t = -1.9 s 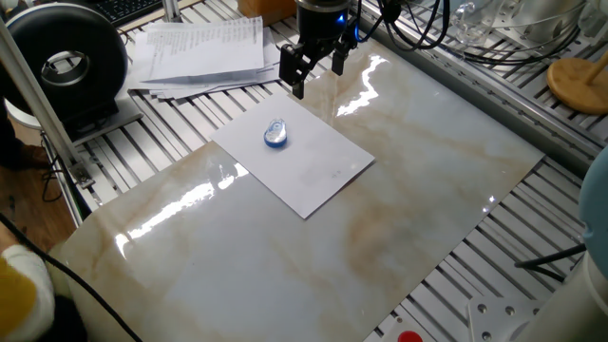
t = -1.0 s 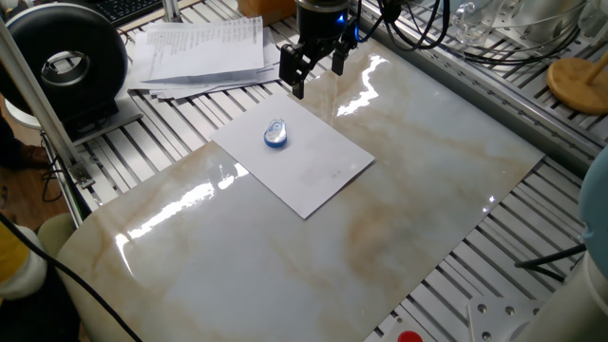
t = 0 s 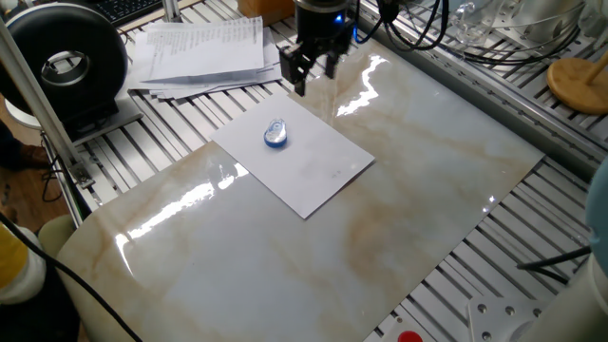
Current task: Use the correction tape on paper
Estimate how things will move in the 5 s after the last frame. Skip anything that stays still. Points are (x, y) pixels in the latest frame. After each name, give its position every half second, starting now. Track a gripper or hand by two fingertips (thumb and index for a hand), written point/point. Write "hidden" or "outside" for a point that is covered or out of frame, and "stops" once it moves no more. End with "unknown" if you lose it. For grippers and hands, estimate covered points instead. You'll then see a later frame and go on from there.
human hand: outside outside outside outside outside (49, 313)/(69, 324) (60, 306)/(73, 324) (52, 273)/(65, 295) (53, 250)/(66, 255) (55, 242)/(68, 238) (55, 242)/(68, 238)
gripper: (311, 88)/(312, 87) (298, 78)/(298, 78) (297, 76)/(298, 75) (297, 78)/(298, 77) (296, 78)/(297, 77) (292, 83)/(292, 83) (292, 84)/(292, 83) (295, 84)/(295, 83) (298, 91)/(299, 91) (296, 92)/(304, 85) (292, 101)/(298, 88)

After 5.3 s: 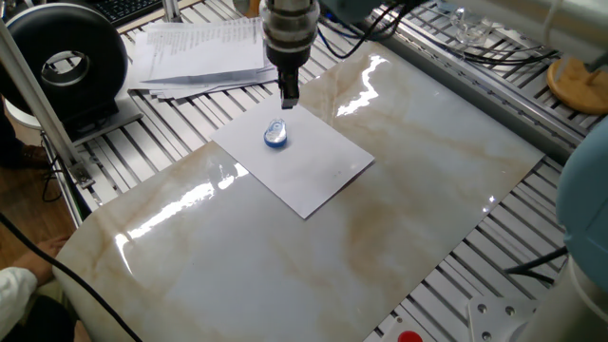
gripper: (287, 107)/(287, 90) (287, 111)/(278, 93) (293, 114)/(282, 100) (285, 115)/(278, 99) (276, 118)/(276, 101) (260, 121)/(263, 105) (248, 121)/(251, 105) (251, 126)/(255, 112) (256, 129)/(260, 115) stops

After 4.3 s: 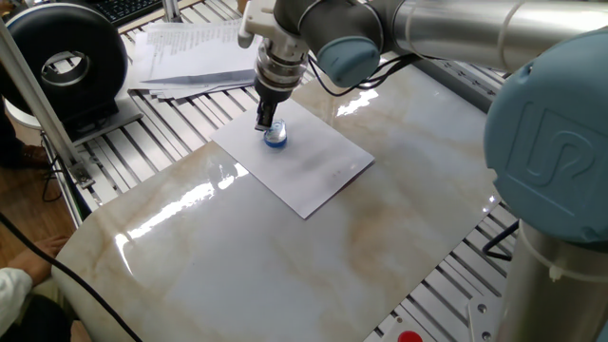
blue and clear correction tape: (275, 134) (275, 134) (275, 134) (283, 134) (290, 134) stops
gripper: (259, 129)/(262, 116) (258, 129)/(261, 116) (258, 131)/(261, 120) (265, 134)/(268, 123) (280, 131)/(282, 120) (292, 140)/(300, 113) (283, 142)/(299, 118) (277, 139)/(295, 118) (276, 133)/(296, 114) stops

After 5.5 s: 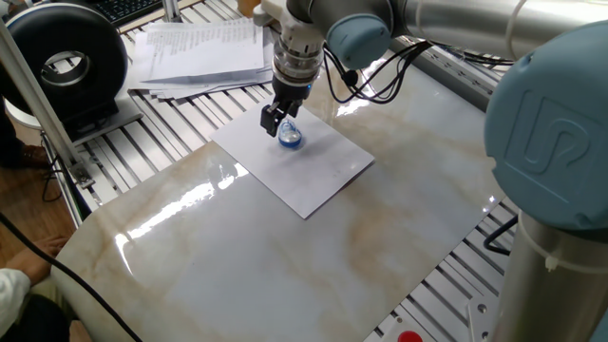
blue and clear correction tape: (290, 134) (290, 134) (290, 134) (290, 135) (292, 135) (295, 132) (298, 127) stops
gripper: (271, 132)/(290, 116) (270, 133)/(288, 117) (270, 133)/(287, 118) (272, 131)/(285, 120) (273, 130)/(285, 120) (277, 127)/(287, 117) (284, 121)/(293, 110) (286, 117)/(296, 105) (284, 117)/(296, 102) (274, 124)/(286, 110) (274, 125)/(286, 111)

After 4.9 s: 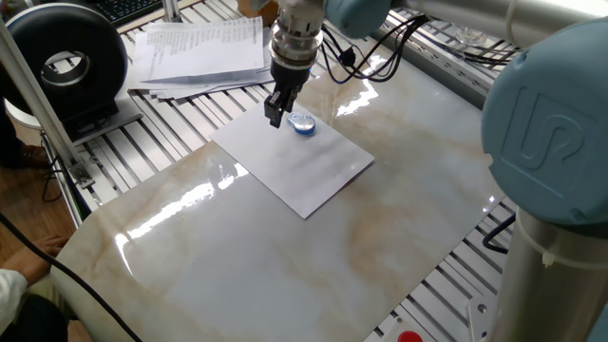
gripper: (273, 124)/(285, 111) (277, 123)/(289, 110) (278, 120)/(291, 107) (269, 125)/(285, 113) (282, 124)/(294, 111) (291, 120)/(304, 108) (289, 121)/(303, 109) (292, 118)/(305, 106) (293, 119)/(306, 108) stops

